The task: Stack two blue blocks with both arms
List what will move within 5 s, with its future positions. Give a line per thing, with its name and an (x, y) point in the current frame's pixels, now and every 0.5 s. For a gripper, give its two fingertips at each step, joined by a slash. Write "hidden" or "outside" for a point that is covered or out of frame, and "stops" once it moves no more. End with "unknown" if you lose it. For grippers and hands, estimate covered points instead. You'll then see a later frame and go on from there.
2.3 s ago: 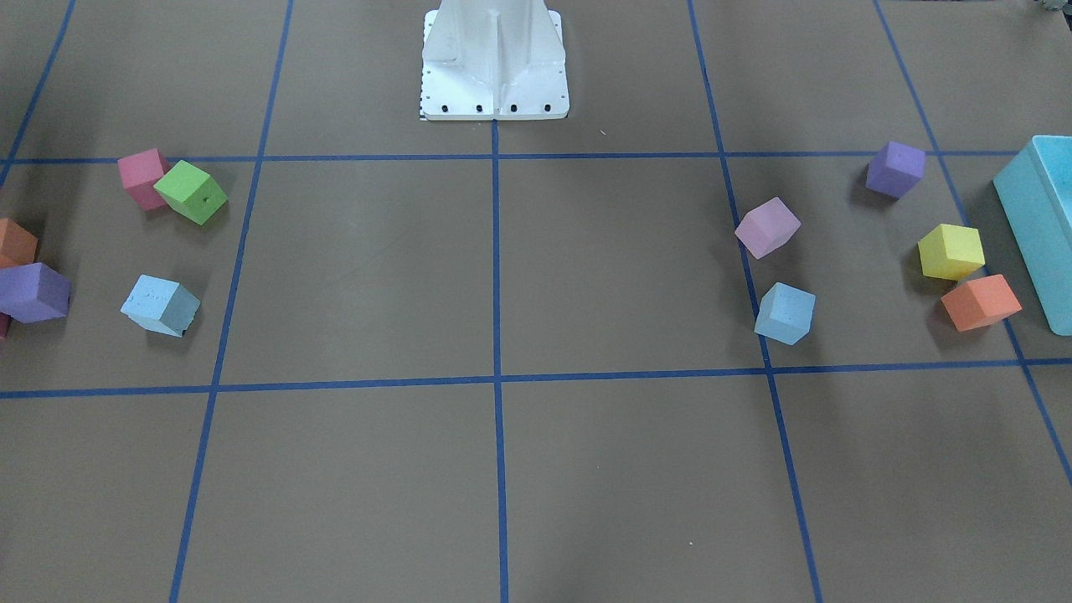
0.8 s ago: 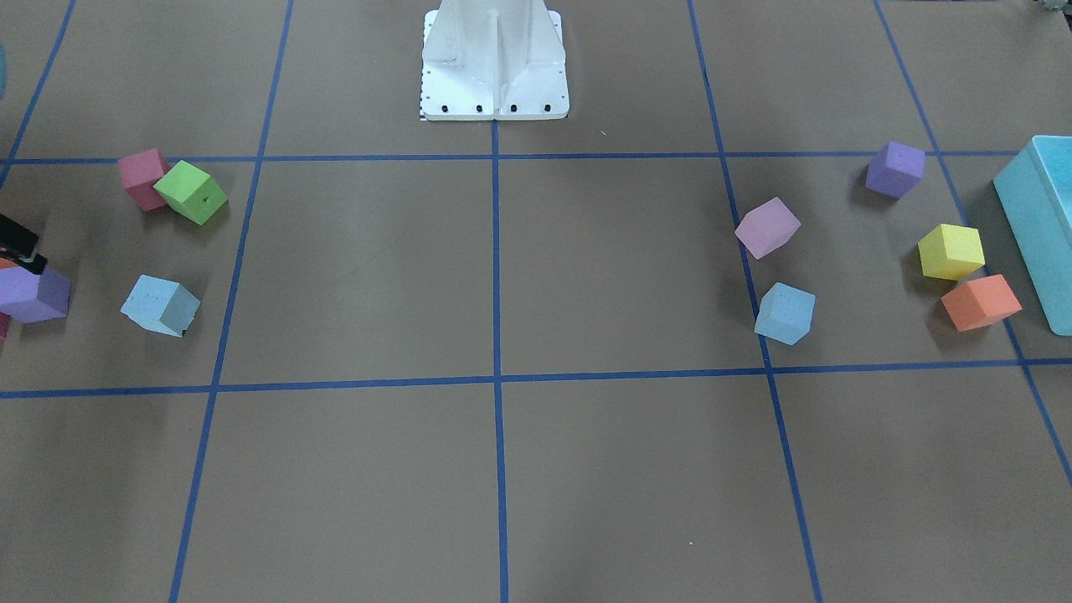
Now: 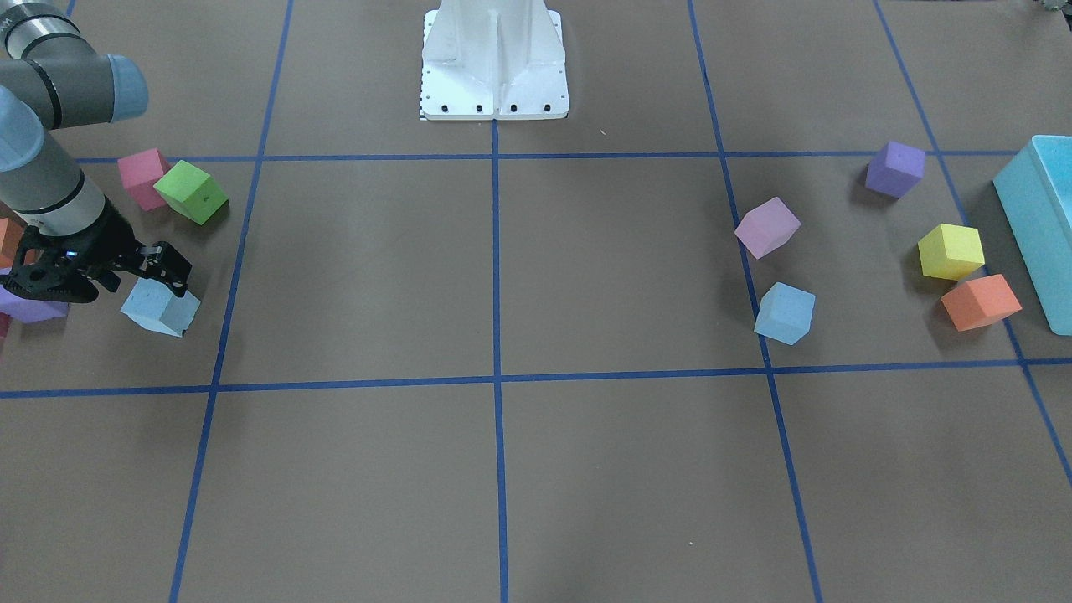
light blue block: (161, 305) (164, 307) (179, 307) (293, 296) (407, 285) (507, 275) (504, 274) stops
robot's left gripper: outside outside outside outside outside outside outside outside outside outside outside/(1031, 291)
robot's right gripper: (183, 293)/(121, 288) (194, 303)/(133, 298) (197, 305)/(160, 303) (307, 294)/(269, 300) (468, 281)/(432, 286) (529, 272)/(493, 273) (527, 270)/(492, 270) (518, 273)/(484, 273) (531, 268)/(476, 269) (520, 271)/(455, 273) (340, 316)/(265, 322)

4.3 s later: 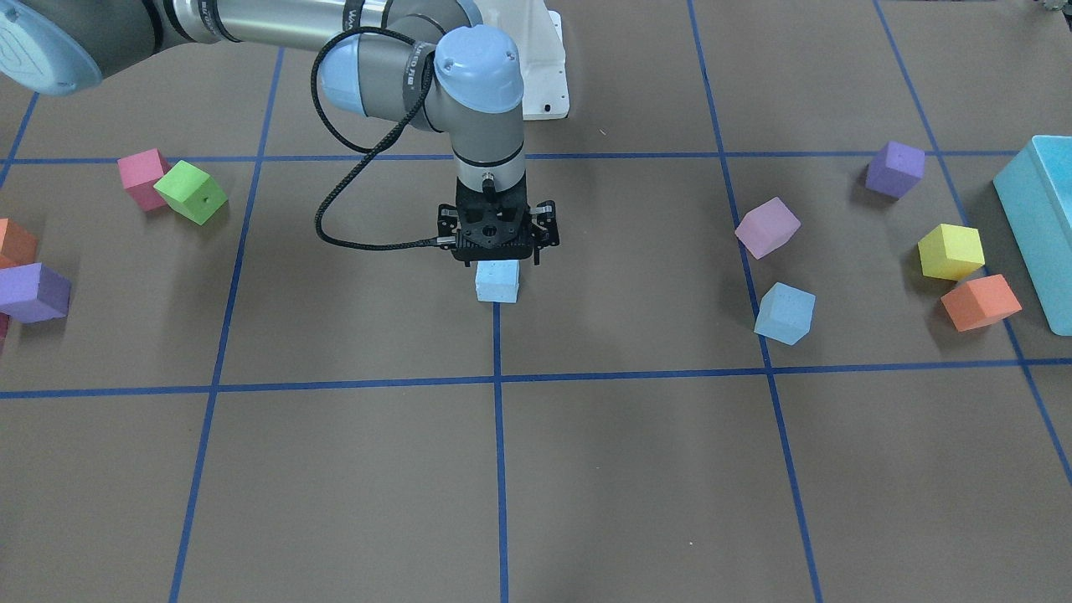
light blue block: (784, 313) (784, 313) (784, 313) (784, 313) (784, 313) (784, 313) (785, 314) (791, 319) (770, 312) (718, 299) (626, 280)
robot's left gripper: outside outside (1016, 330)/(945, 301) (898, 328)/(832, 302) (834, 332)/(772, 310) (828, 331)/(769, 311) (822, 328)/(765, 310) (820, 340)/(767, 322) (797, 332)/(764, 320) (724, 322)/(690, 313) (595, 298)/(557, 296)
robot's right gripper: (534, 264)/(471, 266) (420, 305)/(349, 309) (141, 302)/(56, 316) outside outside stops

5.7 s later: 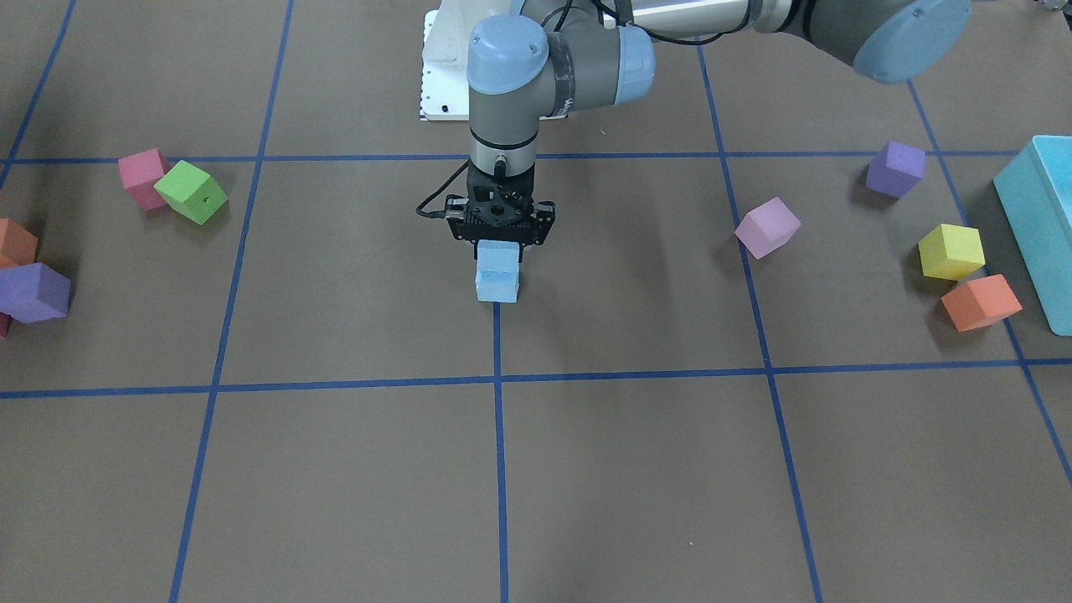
robot's left gripper: (516, 261)/(479, 259) (502, 264)/(466, 260) (513, 266)/(476, 263) (518, 272)/(481, 269) (520, 276)/(483, 274) (517, 274)/(480, 272) (517, 273)/(480, 271) (518, 274)/(481, 272) (519, 273)/(467, 268) (536, 268)/(471, 261) (683, 283)/(614, 271)

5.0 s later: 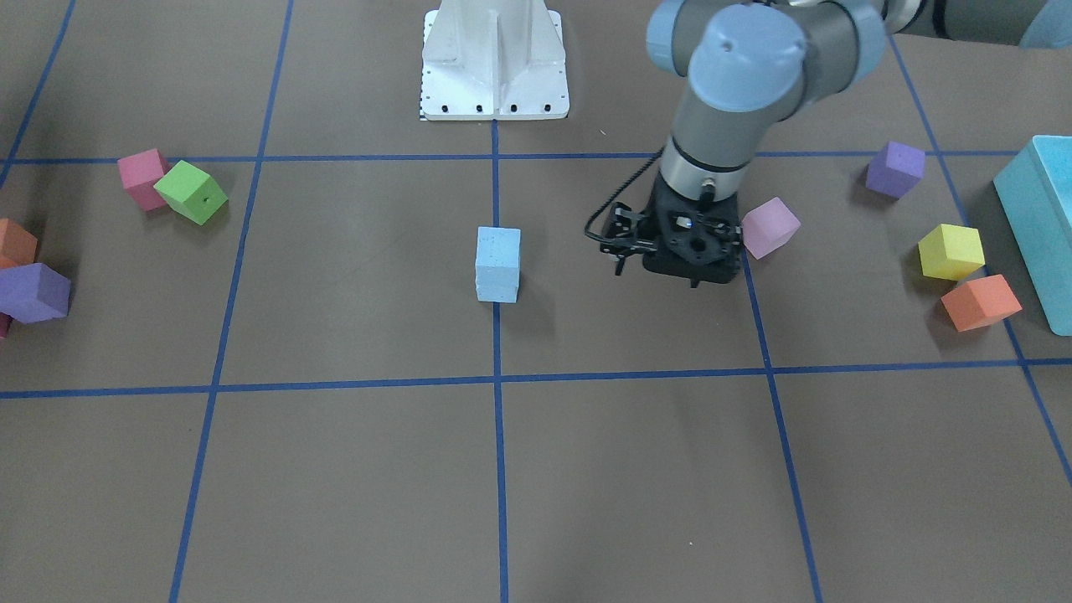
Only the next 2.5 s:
robot's left gripper: (692, 284)/(623, 272) (937, 300)/(862, 281) outside outside stops

